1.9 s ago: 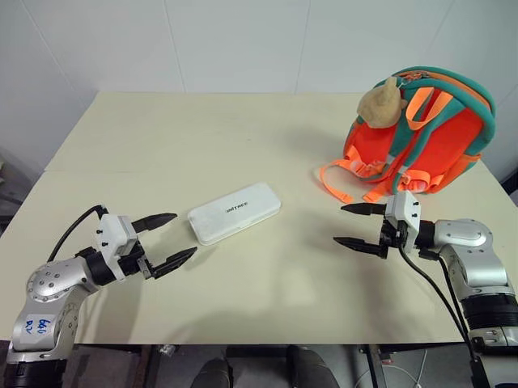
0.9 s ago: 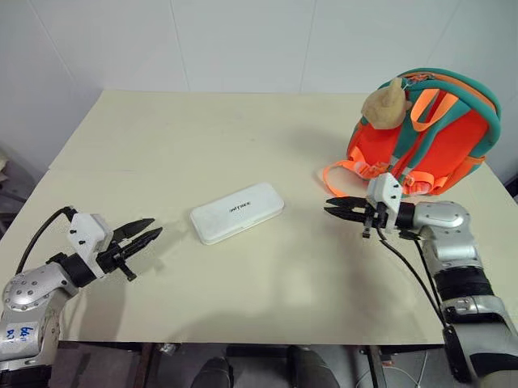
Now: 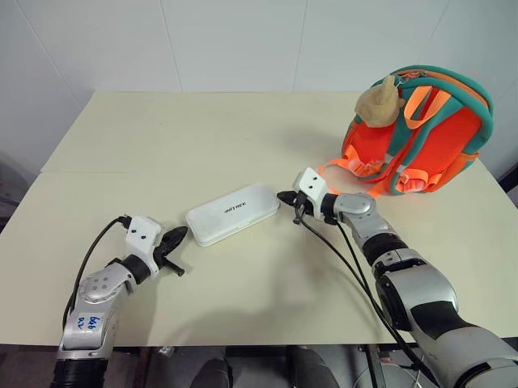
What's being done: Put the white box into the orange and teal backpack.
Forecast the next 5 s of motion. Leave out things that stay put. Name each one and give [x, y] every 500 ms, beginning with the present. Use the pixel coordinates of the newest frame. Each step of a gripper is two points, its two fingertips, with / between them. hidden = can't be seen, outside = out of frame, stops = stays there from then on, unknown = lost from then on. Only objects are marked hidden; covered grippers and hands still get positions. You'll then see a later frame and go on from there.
white box: [235, 213] [237, 219] [270, 240] [286, 247] [286, 247] [286, 247] [286, 247] [286, 247] [285, 248] [279, 249] [278, 250]
orange and teal backpack: [421, 135] [421, 135] [421, 135] [421, 135] [421, 135] [421, 135] [421, 135] [421, 135] [422, 135] [430, 137] [433, 137]
beige plush zipper charm: [381, 105] [381, 105] [381, 105] [381, 105] [381, 105] [381, 105] [381, 105] [381, 105] [383, 105] [390, 108] [393, 108]
left gripper: [186, 227]/[188, 230] [189, 226]/[191, 230] [218, 241]/[219, 244] [234, 255]/[235, 259] [193, 250]/[204, 262] [217, 247]/[229, 261] [224, 248]/[234, 257] [232, 250]/[239, 252] [240, 250]/[246, 250] [255, 252]/[262, 253] [260, 254]/[267, 256]
right gripper: [277, 194]/[277, 196] [282, 208]/[282, 211] [319, 243]/[319, 247] [340, 251]/[340, 253] [363, 233]/[355, 255] [351, 234]/[342, 254] [346, 236]/[336, 255] [340, 238]/[331, 257] [334, 240]/[325, 259] [327, 240]/[317, 259] [326, 241]/[314, 261]

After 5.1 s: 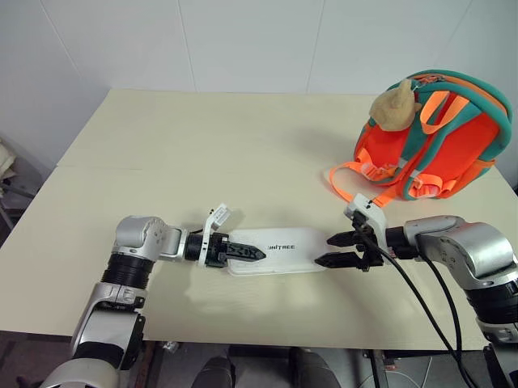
white box: [278, 251] [269, 237] [245, 243] [239, 249] [236, 247] [221, 236] [190, 223] [195, 221] [214, 195] [231, 175] [224, 146]
orange and teal backpack: [433, 137] [433, 137] [433, 137] [425, 134] [413, 133] [388, 139] [345, 175] [340, 211] [341, 214] [342, 217] [343, 210]
beige plush zipper charm: [393, 108] [393, 108] [393, 108] [384, 104] [368, 102] [341, 107] [306, 156] [305, 199] [307, 214] [310, 227] [303, 207]
left gripper: [260, 255]/[266, 256] [248, 240]/[253, 239] [226, 247]/[231, 246] [221, 254]/[226, 253] [219, 253]/[224, 251] [206, 244]/[211, 241] [179, 236]/[183, 233] [183, 237]/[187, 235] [194, 219]/[199, 216] [205, 205]/[210, 201] [203, 175]/[209, 171]
right gripper: [326, 242]/[314, 261] [347, 224]/[332, 239] [434, 180]/[406, 189] [421, 144]/[392, 150] [386, 145]/[368, 146] [354, 155]/[343, 155] [345, 201]/[336, 206] [349, 245]/[341, 250] [345, 248]/[336, 253] [342, 251]/[333, 256] [340, 251]/[331, 256]

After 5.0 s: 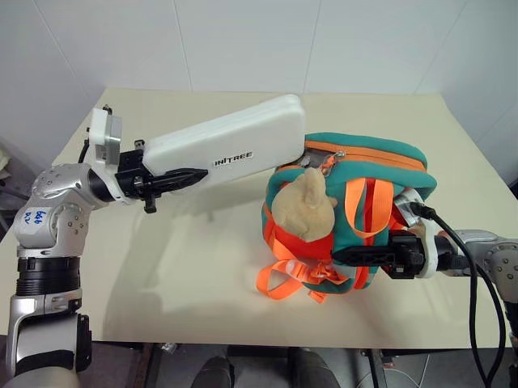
white box: [224, 146] [246, 180] [304, 181] hidden hidden hidden hidden hidden hidden hidden hidden
beige plush zipper charm: [303, 207] [308, 213] [318, 213] [308, 209] [320, 210] [310, 206] [307, 209] [310, 217] [305, 208] [268, 171] [242, 179]
left gripper: [203, 175]/[209, 171] [219, 189]/[224, 193] [279, 184]/[283, 190] [310, 195]/[307, 204] [325, 178]/[312, 215] [257, 164]/[249, 204] [308, 175]/[294, 230] [319, 187]/[308, 239] [307, 192]/[302, 218] [264, 157]/[261, 176] [236, 166]/[238, 183]
right gripper: [340, 251]/[331, 256] [340, 250]/[331, 255] [340, 247]/[331, 253] [335, 251]/[325, 257] [335, 250]/[326, 255] [333, 246]/[325, 251] [333, 247]/[324, 252] [331, 247]/[321, 251] stops

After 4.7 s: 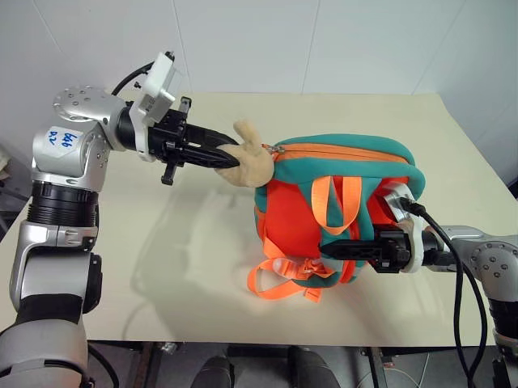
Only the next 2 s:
beige plush zipper charm: [246, 160] [240, 192] [242, 212] [247, 218] [245, 220]
left gripper: [240, 145]/[240, 163] [233, 180]/[237, 196] [236, 201]/[240, 217] [236, 213]/[234, 241] [218, 233]/[216, 274]
right gripper: [329, 244]/[320, 249] [328, 247]/[319, 252] [330, 244]/[320, 250] [349, 228]/[335, 243] [390, 223]/[377, 253]

